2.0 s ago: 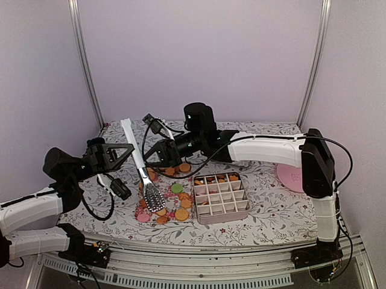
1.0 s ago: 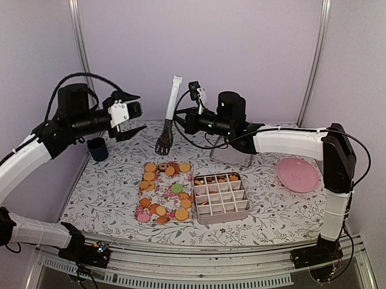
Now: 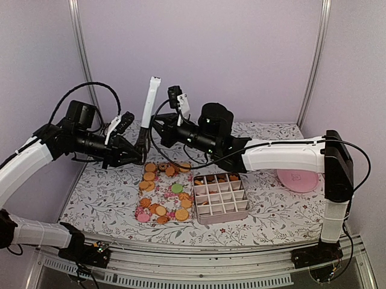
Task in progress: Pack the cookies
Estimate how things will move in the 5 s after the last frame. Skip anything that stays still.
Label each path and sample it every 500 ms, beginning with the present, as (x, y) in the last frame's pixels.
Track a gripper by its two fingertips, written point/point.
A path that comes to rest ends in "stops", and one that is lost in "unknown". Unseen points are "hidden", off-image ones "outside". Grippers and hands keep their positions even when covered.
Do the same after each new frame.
white-handled metal tongs: (147, 122) (147, 126) (151, 134) (153, 136) (152, 135) (156, 142) (160, 153) (150, 152) (145, 158) (146, 162) (146, 169)
robot's left gripper: (141, 155)/(142, 158) (142, 160)/(142, 160) (145, 166)/(145, 166) (146, 169)/(146, 169) (147, 166)/(147, 166) (147, 165)/(147, 167) (121, 152)/(125, 160) (98, 164)/(105, 169) stops
robot's right gripper: (150, 117)/(150, 117) (165, 127)/(173, 118) (163, 125)/(164, 117) (153, 137)/(155, 131) (149, 133)/(151, 128) (150, 136)/(153, 132) (158, 153)/(162, 148) (144, 150)/(149, 145) (138, 162)/(143, 155) (139, 163)/(144, 156) (140, 169)/(145, 162)

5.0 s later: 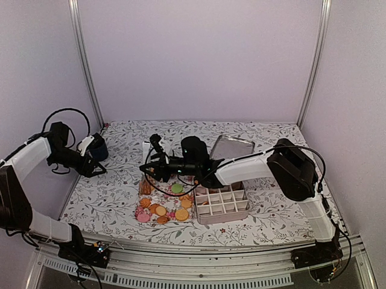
white-handled metal tongs: (146, 169) (141, 162) (144, 168) (156, 154) (174, 143) (219, 153) (227, 161) (228, 163) (226, 164) (224, 164) (193, 166)
round orange cookie: (144, 185) (144, 185) (143, 186) (152, 174) (168, 165) (211, 173) (221, 182) (223, 186) (224, 190) (224, 190) hidden
robot's right gripper: (140, 169)/(145, 162) (136, 162)/(142, 155) (138, 167)/(143, 160) (139, 160)/(144, 154) (175, 139)/(181, 133) (215, 148)/(222, 143) (223, 157)/(229, 152) (223, 161)/(230, 156) (220, 163)/(227, 158) (219, 163)/(229, 156) (202, 143)/(212, 135)

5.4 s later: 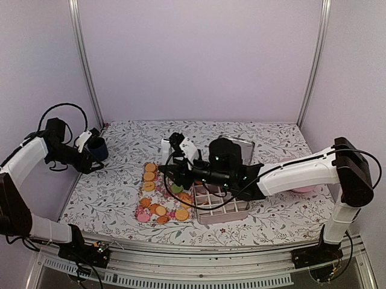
white-handled metal tongs: (166, 168) (152, 187) (151, 188) (152, 184) (156, 188) (165, 179) (186, 161) (217, 167) (216, 173) (213, 173) (179, 164)
round orange cookie: (160, 211) (160, 211) (160, 211) (160, 211) (162, 210) (166, 200) (181, 183) (212, 189) (212, 195) (214, 200) (215, 202)
robot's right gripper: (158, 169)/(166, 158) (146, 190)/(153, 180) (146, 191)/(152, 181) (146, 186)/(152, 177) (150, 189)/(155, 181) (153, 181)/(159, 174) (187, 157)/(194, 151) (212, 164)/(219, 159) (212, 170)/(218, 165) (209, 171)/(219, 164) (180, 158)/(189, 150)

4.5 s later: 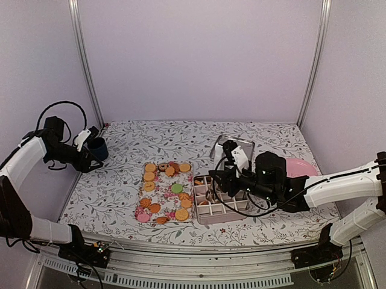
white-handled metal tongs: (215, 173) (182, 165) (160, 167) (171, 165) (172, 167) (186, 162) (217, 154) (229, 166) (231, 171) (229, 172) (226, 171)
round green cookie: (177, 188) (177, 188) (177, 188) (177, 188) (177, 187) (186, 183) (212, 178) (224, 190) (227, 195) stops
robot's right gripper: (210, 172)/(219, 164) (184, 158)/(193, 150) (155, 165)/(164, 157) (164, 166)/(173, 158) (167, 167)/(173, 161) (176, 150)/(183, 145) (218, 158)/(225, 153) (228, 165)/(235, 161) (224, 171)/(233, 165) (223, 167)/(233, 161) (223, 167)/(234, 161)

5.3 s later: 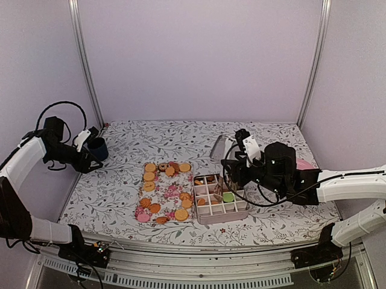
white-handled metal tongs: (224, 170) (214, 170) (204, 169) (200, 169) (202, 171) stops
robot's left gripper: (95, 159)/(102, 165) (95, 159)/(102, 165) (95, 159)/(102, 165) (113, 166)/(118, 175) (166, 160)/(169, 168) (189, 166)/(191, 170) (187, 175)/(188, 178) (188, 159)/(190, 164) (186, 173)/(187, 177) (185, 178)/(186, 180) (185, 178)/(185, 178)
robot's right gripper: (221, 162)/(234, 154) (223, 159)/(232, 154) (219, 154)/(227, 149) (204, 157)/(212, 153) (224, 151)/(233, 149) (236, 157)/(245, 155) stops

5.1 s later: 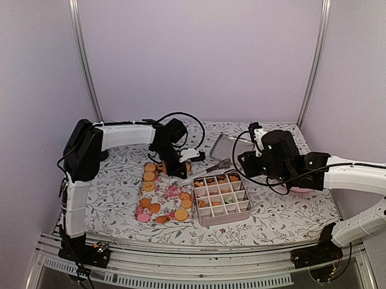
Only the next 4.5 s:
robot's left gripper: (185, 178)/(185, 178) (182, 165)/(182, 165) (187, 172)/(188, 179) (191, 173)/(192, 177) (191, 178)/(191, 181) (192, 170)/(193, 175) (190, 171)/(191, 174) (188, 180)/(188, 181) (187, 180)/(187, 181) (185, 174)/(186, 175)

